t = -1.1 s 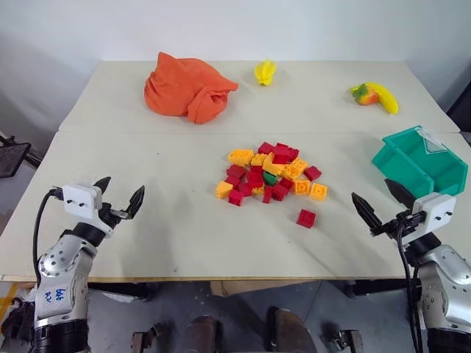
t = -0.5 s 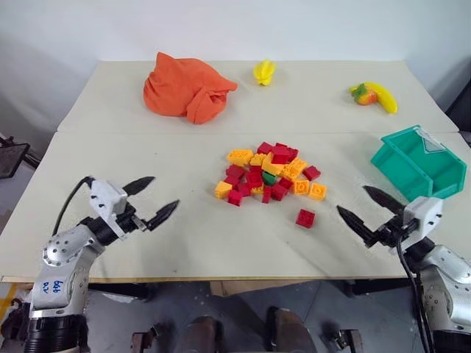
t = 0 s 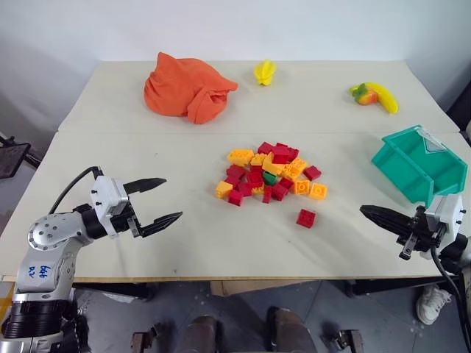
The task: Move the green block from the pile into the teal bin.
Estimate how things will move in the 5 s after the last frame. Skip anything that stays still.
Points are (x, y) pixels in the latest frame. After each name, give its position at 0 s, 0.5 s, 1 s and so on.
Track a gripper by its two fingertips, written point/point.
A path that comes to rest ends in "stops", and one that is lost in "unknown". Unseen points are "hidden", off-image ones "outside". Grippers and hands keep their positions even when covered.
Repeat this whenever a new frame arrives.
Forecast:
green block: (269, 178) (271, 176) (273, 171) (274, 173) (277, 179) (278, 179) (279, 178) (284, 179) (311, 167) (371, 149) (425, 166)
yellow square block: (318, 191) (315, 190) (314, 190) (315, 192) (329, 199) stops
yellow square block: (302, 187) (299, 187) (298, 187) (298, 191) (306, 203) (308, 203) stops
red block: (280, 154) (283, 149) (285, 135) (276, 120) (280, 121) stops
red square block: (286, 185) (283, 184) (282, 184) (282, 186) (290, 194) (291, 194) (292, 194) (295, 195) (298, 197) stops
yellow sloped block: (272, 165) (275, 160) (282, 150) (287, 148) (290, 148) stops
left gripper: (166, 179)/(183, 213) (171, 171)/(190, 200) (183, 172)/(202, 200) (206, 167)/(222, 200) (206, 174)/(220, 208) (200, 178)/(213, 212) (199, 181)/(211, 214) (202, 179)/(215, 212) (214, 170)/(227, 205) (231, 159)/(245, 195) (238, 157)/(252, 193)
right gripper: (360, 209)/(361, 206) (290, 186)/(292, 183) (266, 156)/(268, 153) (282, 164)/(284, 162) (311, 187)/(314, 183) (284, 185)/(295, 170) (268, 182)/(283, 166) (271, 179)/(279, 169) (301, 162)/(309, 154) (367, 140)/(375, 133) (424, 149)/(425, 140)

